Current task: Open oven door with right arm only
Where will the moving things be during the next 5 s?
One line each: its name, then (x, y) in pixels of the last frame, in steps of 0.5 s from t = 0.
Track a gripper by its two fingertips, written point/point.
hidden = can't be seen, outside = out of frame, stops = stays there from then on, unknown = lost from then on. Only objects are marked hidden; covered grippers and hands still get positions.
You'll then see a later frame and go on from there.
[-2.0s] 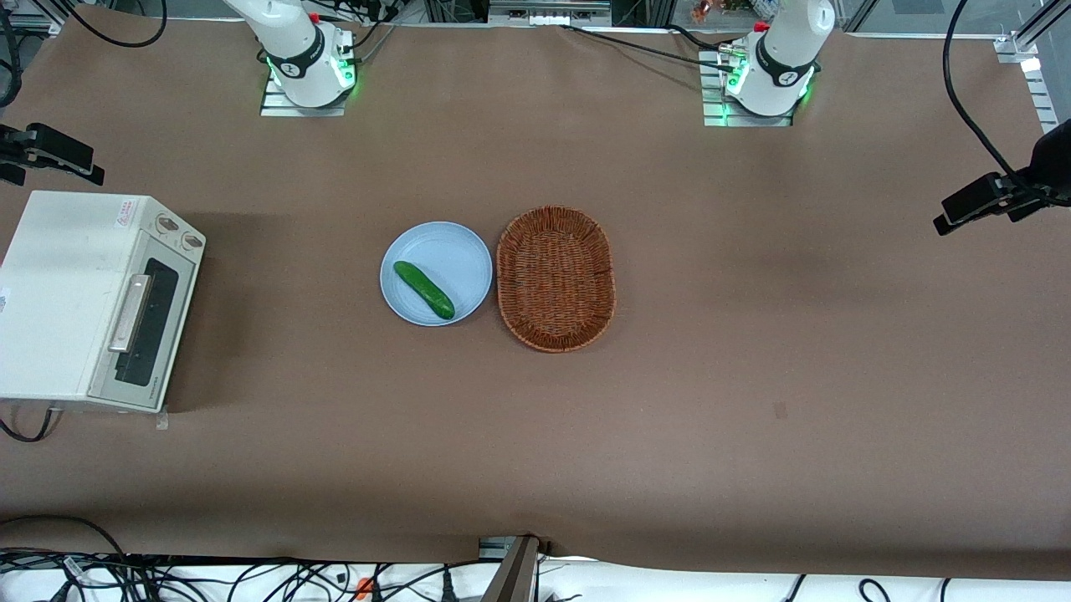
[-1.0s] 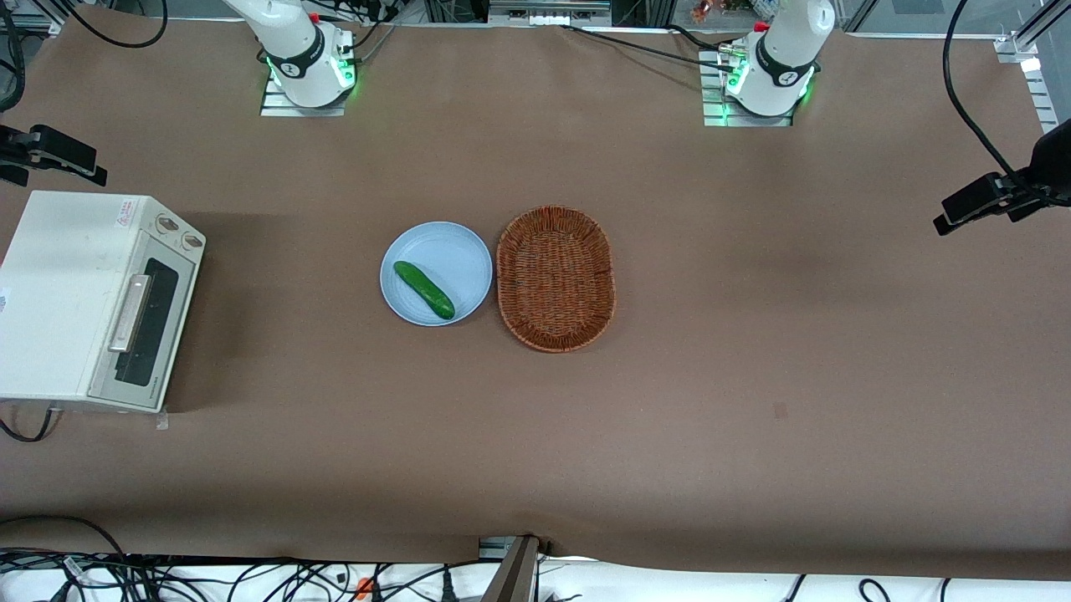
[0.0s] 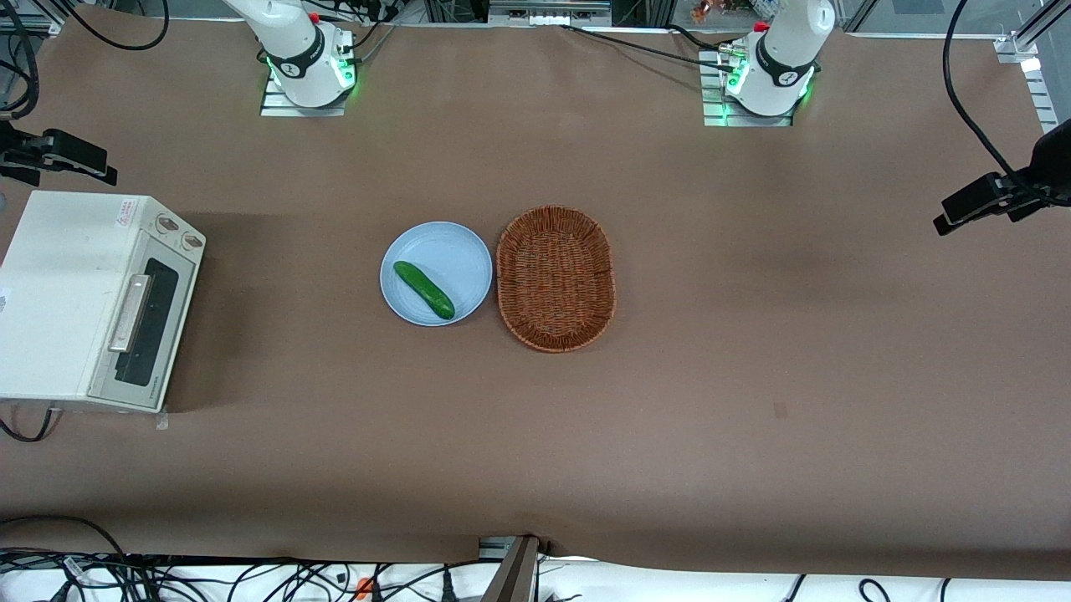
toaster oven door: (144, 324) (144, 324) (144, 324) (144, 324) (144, 324) (144, 324) (144, 324) (144, 324) (151, 324) (160, 325) (180, 327)
gripper: (45, 180)/(113, 179) (134, 196)/(169, 193) (174, 216)/(174, 216) (176, 257)/(177, 257) (142, 268)/(143, 267) (122, 283)/(123, 283) (130, 291)/(131, 291) (132, 292)/(132, 292) (146, 294)/(147, 294) (167, 298)/(168, 298) (219, 310)/(219, 310)

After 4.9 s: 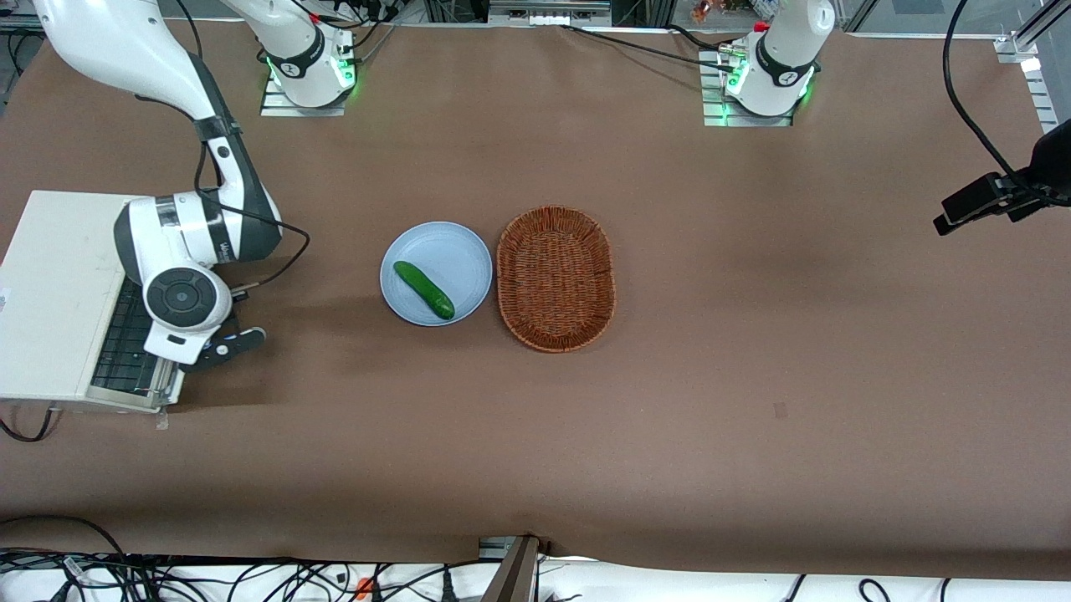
toaster oven door: (176, 326) (200, 331) (211, 336) stops
gripper: (208, 307)/(209, 307) (249, 320)/(249, 320) (266, 327)/(267, 327) (270, 329)/(270, 329) (266, 316)/(266, 316) (271, 314)/(272, 314) (235, 325)/(245, 325) (178, 294)/(226, 284) (135, 250)/(192, 238) (82, 197)/(146, 186) (64, 183)/(131, 172)

